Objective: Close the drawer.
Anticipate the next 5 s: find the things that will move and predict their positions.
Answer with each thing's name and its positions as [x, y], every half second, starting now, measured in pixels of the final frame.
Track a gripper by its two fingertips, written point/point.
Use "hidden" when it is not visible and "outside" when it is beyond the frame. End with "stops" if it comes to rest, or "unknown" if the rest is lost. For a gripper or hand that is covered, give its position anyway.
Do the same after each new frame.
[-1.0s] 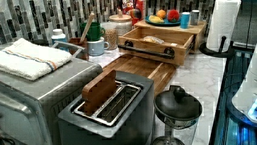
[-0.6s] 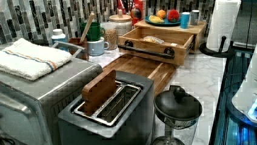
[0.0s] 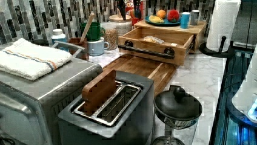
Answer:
wooden drawer with black handle: [157, 44] [157, 44] [157, 44] [157, 44] [157, 44] [157, 44] [158, 43] [162, 40] [165, 37] [167, 36] [168, 35]
black robot gripper: [124, 20]/[137, 14] [126, 27]/[137, 21] [127, 40]/[135, 36] [129, 55]/[132, 53] [135, 60]/[137, 58] [142, 62]/[144, 61] [148, 62]/[150, 61] [151, 59]/[152, 58] [154, 55]/[155, 55] [156, 53]/[157, 52] [158, 50]/[159, 50]

